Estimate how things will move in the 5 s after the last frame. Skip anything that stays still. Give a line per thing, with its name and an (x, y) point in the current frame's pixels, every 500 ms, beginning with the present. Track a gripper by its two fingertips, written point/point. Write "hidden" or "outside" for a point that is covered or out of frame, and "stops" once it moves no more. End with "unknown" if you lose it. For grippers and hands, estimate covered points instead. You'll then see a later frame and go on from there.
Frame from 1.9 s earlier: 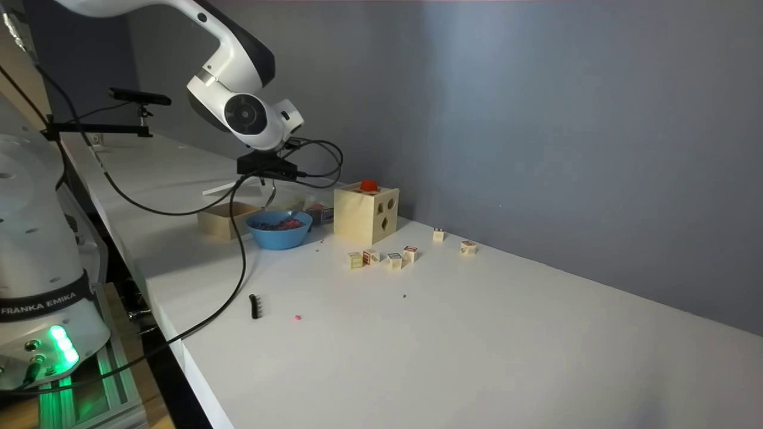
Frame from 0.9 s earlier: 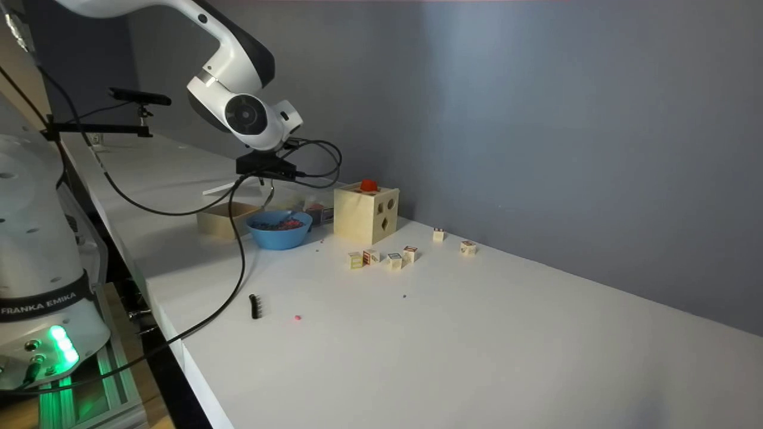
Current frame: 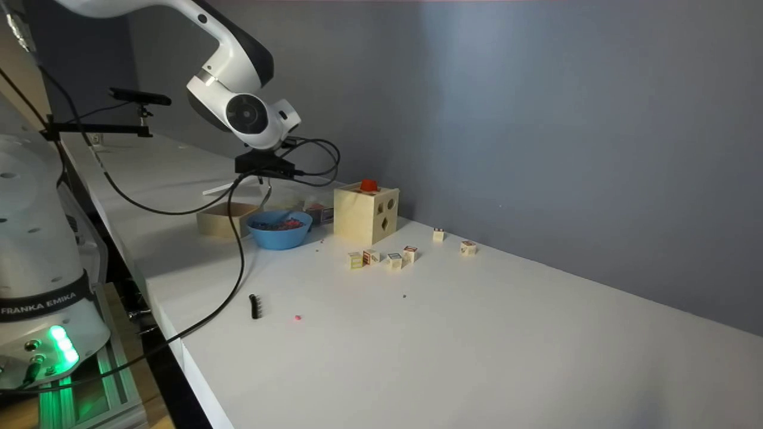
gripper: (276, 147)/(275, 146) (275, 146)/(273, 146) (278, 145)/(277, 144) (272, 143)/(271, 143) (274, 144)/(272, 144) (274, 142)/(272, 142) (271, 144)/(270, 143) (271, 143)/(269, 143) (270, 143)/(269, 143) (269, 143)/(268, 143) (259, 143)/(257, 143)

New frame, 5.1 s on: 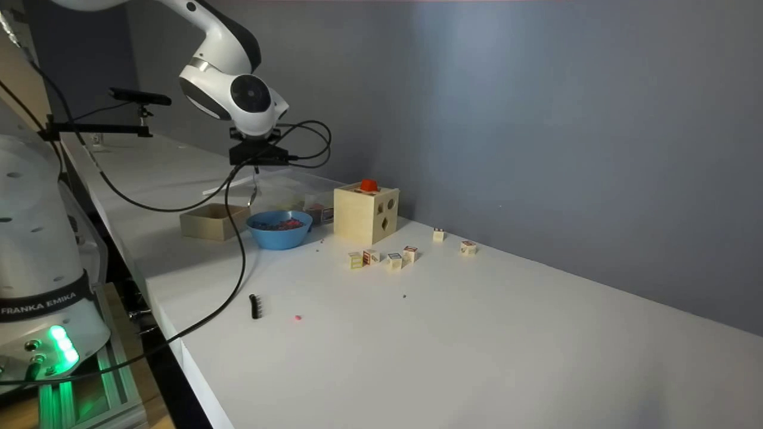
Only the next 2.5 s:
metal spoon: (254, 185) (270, 179) (292, 180) (294, 209) (292, 213) (293, 217)
gripper: (256, 144)/(255, 143) (260, 139)/(259, 139) (295, 133)/(293, 133) (307, 168)/(306, 167) (311, 183)/(304, 179) (316, 146)/(296, 145)

